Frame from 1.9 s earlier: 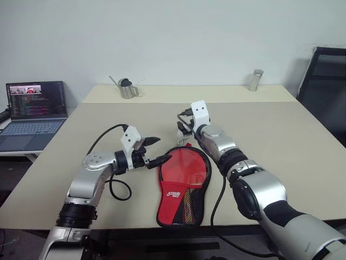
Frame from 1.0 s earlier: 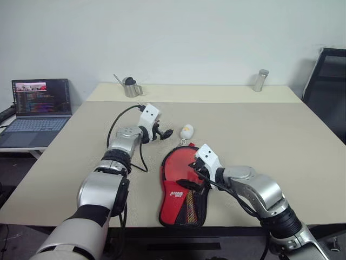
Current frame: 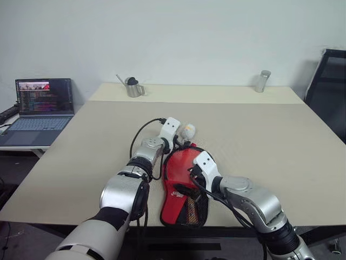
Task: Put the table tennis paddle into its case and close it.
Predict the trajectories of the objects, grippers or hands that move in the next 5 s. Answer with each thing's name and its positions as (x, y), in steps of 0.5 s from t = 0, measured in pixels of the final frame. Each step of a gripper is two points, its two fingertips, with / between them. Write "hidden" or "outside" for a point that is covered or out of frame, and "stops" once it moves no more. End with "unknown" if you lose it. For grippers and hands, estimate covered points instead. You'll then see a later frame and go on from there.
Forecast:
red and black paddle case: (187, 184) (187, 184) (187, 184) (187, 184) (187, 184) (185, 186) (177, 193) (176, 196) (176, 199) stops
white plush zipper charm: (188, 132) (188, 132) (188, 132) (188, 132) (188, 132) (187, 132) (184, 135) (182, 136) (180, 138) stops
left gripper: (180, 136)/(190, 143) (174, 133)/(185, 137) (162, 128)/(176, 134) (143, 132)/(155, 141) (144, 134)/(155, 146) (145, 136)/(156, 148) (147, 140)/(158, 152) (149, 143)/(159, 156) (151, 143)/(161, 156) (149, 143)/(160, 156) (143, 146)/(155, 159)
right gripper: (188, 170)/(174, 185) (188, 168)/(174, 184) (189, 157)/(175, 172) (193, 137)/(182, 149) (196, 140)/(186, 149) (198, 146)/(187, 153) (196, 150)/(188, 154) (193, 152)/(185, 155) (192, 148)/(183, 152) (189, 127)/(176, 134) (185, 132)/(174, 136)

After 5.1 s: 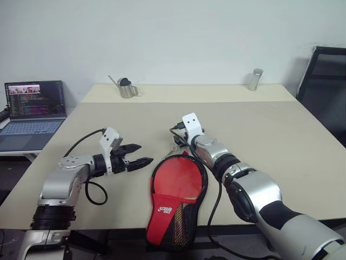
white plush zipper charm: (180, 138) (180, 138) (180, 139) (181, 141) (180, 142) (180, 143) (181, 142) (189, 138) (203, 139) (218, 148) (218, 159)
left gripper: (142, 146)/(154, 159) (138, 146)/(151, 159) (142, 146)/(154, 158) (144, 147)/(155, 159) (154, 153)/(164, 167) (165, 159)/(173, 175) (191, 169)/(195, 189) (196, 169)/(199, 190) (197, 169)/(202, 188) (198, 168)/(203, 187) (198, 167)/(203, 185)
right gripper: (184, 133)/(174, 136) (183, 133)/(176, 140) (182, 135)/(175, 142) (183, 136)/(174, 141) (181, 138)/(172, 144) (180, 140)/(171, 147) (181, 139)/(174, 146) (189, 135)/(182, 141) (203, 138)/(197, 148) (219, 149)/(213, 163) (218, 162)/(211, 172)

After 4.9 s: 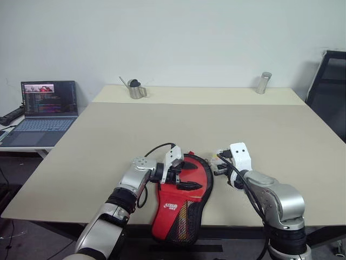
red and black paddle case: (182, 197) (182, 198) (182, 198) (182, 198) (181, 198) (180, 198) (180, 198) (180, 198) (180, 196) (181, 190) (180, 186)
left gripper: (198, 167)/(203, 186) (198, 163)/(204, 182) (158, 145)/(166, 161) (152, 145)/(162, 160) (153, 144)/(163, 160) (155, 145)/(164, 160) (155, 144)/(164, 160) (155, 144)/(165, 160) stops
right gripper: (220, 162)/(214, 172) (213, 162)/(202, 172) (208, 142)/(199, 152) (200, 148)/(192, 157) (202, 153)/(194, 159) (201, 154)/(194, 159) (196, 153)/(190, 162) (198, 153)/(192, 158) (197, 153)/(191, 157) (196, 148)/(190, 153) (193, 145)/(188, 150)

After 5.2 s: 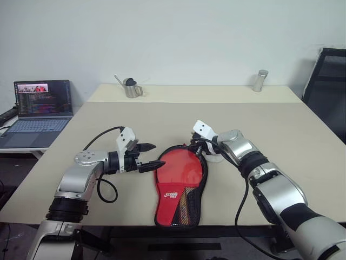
red and black paddle case: (180, 185) (180, 185) (180, 185) (180, 185) (181, 185) (182, 186) (182, 186) (184, 187) (190, 189) (196, 191) (197, 191)
white plush zipper charm: (214, 155) (214, 155) (214, 155) (214, 155) (215, 156) (219, 159) (223, 161) (229, 176) (236, 212) (243, 248) (237, 257)
left gripper: (157, 146)/(166, 162) (161, 147)/(170, 163) (174, 147)/(181, 164) (188, 151)/(193, 168) (190, 154)/(195, 172) (191, 156)/(196, 173) (192, 158)/(196, 175) (195, 160)/(199, 178) (201, 162)/(206, 180) (207, 164)/(212, 181) (217, 166)/(222, 186)
right gripper: (192, 144)/(187, 148) (194, 137)/(185, 147) (206, 134)/(195, 148) (218, 142)/(210, 157) (213, 148)/(208, 164) (217, 152)/(213, 165) (221, 156)/(219, 166) (229, 172)/(226, 180) (237, 208)/(234, 217) (246, 243)/(242, 253) (244, 250)/(240, 259)

